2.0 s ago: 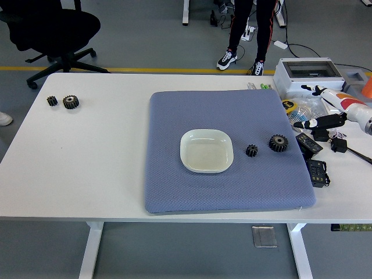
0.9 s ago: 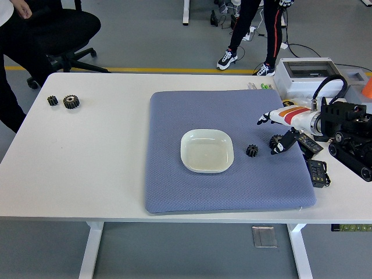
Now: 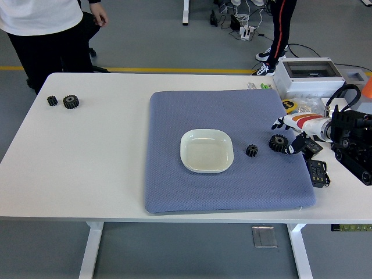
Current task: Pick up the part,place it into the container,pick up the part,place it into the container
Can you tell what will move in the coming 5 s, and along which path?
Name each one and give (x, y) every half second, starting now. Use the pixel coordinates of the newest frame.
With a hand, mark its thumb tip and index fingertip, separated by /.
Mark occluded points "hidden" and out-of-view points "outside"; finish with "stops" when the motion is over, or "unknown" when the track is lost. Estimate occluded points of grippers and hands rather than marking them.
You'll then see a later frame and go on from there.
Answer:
large black gear: (278, 143) (278, 144) (280, 144) (280, 144) (279, 144) (277, 144) (276, 141) (272, 135) (256, 125) (225, 127) (206, 145)
white and black robot hand: (284, 152)/(271, 128) (281, 153)/(271, 137) (280, 155)/(272, 138) (278, 153)/(271, 138) (277, 153)/(270, 139) (276, 152)/(269, 138) (274, 149)/(268, 135) (271, 144)/(265, 129) (256, 134)/(248, 118) (226, 136)/(216, 120) (209, 155)/(196, 139)
human hand with bracelet on the left: outside outside outside outside outside outside outside (9, 74)/(8, 83) (71, 60)/(70, 66) (82, 69)/(78, 74) (91, 57)/(90, 63)
human hand with watch on the right: (97, 24)/(102, 26) (94, 26)/(99, 29) outside outside outside outside outside outside (182, 38)/(188, 37) (189, 51)/(196, 51) (210, 74)/(217, 80)

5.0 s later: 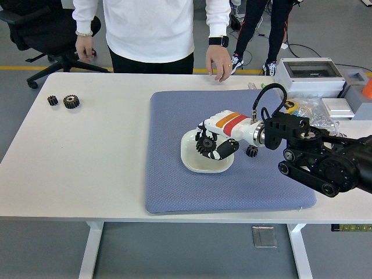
large black gear: (206, 145) (206, 144) (207, 151) (207, 159) stops
white and black robot hand: (209, 155)/(196, 139) (208, 153)/(196, 139) (209, 156)/(194, 136) (212, 153)/(193, 122) (230, 140)/(217, 110) (255, 143)/(245, 122) (257, 156)/(248, 138) (252, 161)/(248, 145) (248, 161)/(245, 147) (249, 157)/(245, 148) (249, 156)/(246, 148)
human hand with bracelet on the left: (91, 57)/(90, 63) (103, 54)/(101, 60) (109, 52)/(106, 58) (113, 51)/(110, 57) stops
human hand with watch on the right: (210, 74)/(217, 80) (206, 82)/(222, 87) (204, 85)/(224, 90) stops

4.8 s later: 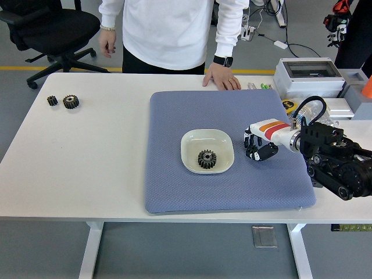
small black gear: (252, 151) (252, 151) (252, 151) (252, 152) (253, 153) (254, 154) (254, 155) (253, 154) (254, 151) (253, 143) (216, 142)
white and black robot hand: (249, 156)/(246, 147) (249, 156)/(246, 148) (249, 155)/(246, 148) (250, 156)/(246, 150) (250, 158)/(246, 151) (251, 159)/(248, 152) (251, 160)/(247, 153) (251, 160)/(247, 152) (252, 155)/(248, 149) (252, 147)/(247, 141) (214, 148)/(209, 140)
human hand with bracelet on the left: (114, 51)/(110, 58) (114, 51)/(110, 58) (114, 51)/(110, 58) (114, 51)/(111, 58) (115, 51)/(111, 58) (115, 51)/(112, 58) (115, 51)/(111, 58) (108, 54)/(102, 61) (87, 69)/(80, 73) (81, 75)/(57, 76) (73, 54)/(69, 59)
human hand with watch on the right: (204, 85)/(224, 90) (204, 85)/(224, 90) (204, 85)/(224, 90) (204, 85)/(224, 90) (204, 85)/(224, 90) (204, 85)/(224, 90) (204, 85)/(224, 90) (207, 86)/(226, 90) (227, 90)/(245, 88) (227, 90)/(245, 89) (220, 86)/(238, 88)

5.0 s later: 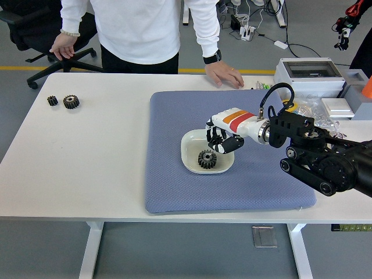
small black gear: (216, 142) (205, 155) (208, 155) stops
white and black robot hand: (214, 148)/(209, 140) (205, 162)/(197, 153) (207, 161)/(201, 152) (208, 162)/(202, 152) (207, 157)/(198, 144) (198, 133)/(193, 109) (191, 93)/(196, 62) (236, 100)/(223, 68) (277, 110)/(260, 81) (290, 103)/(272, 78) (303, 88)/(281, 69)
human hand with bracelet on the left: (73, 54)/(69, 59) (54, 20)/(49, 24) outside outside outside outside outside outside outside outside outside
human hand with watch on the right: (220, 86)/(238, 88) (161, 51)/(176, 53) (103, 50)/(117, 55) (33, 54)/(46, 58) outside outside outside outside outside outside outside

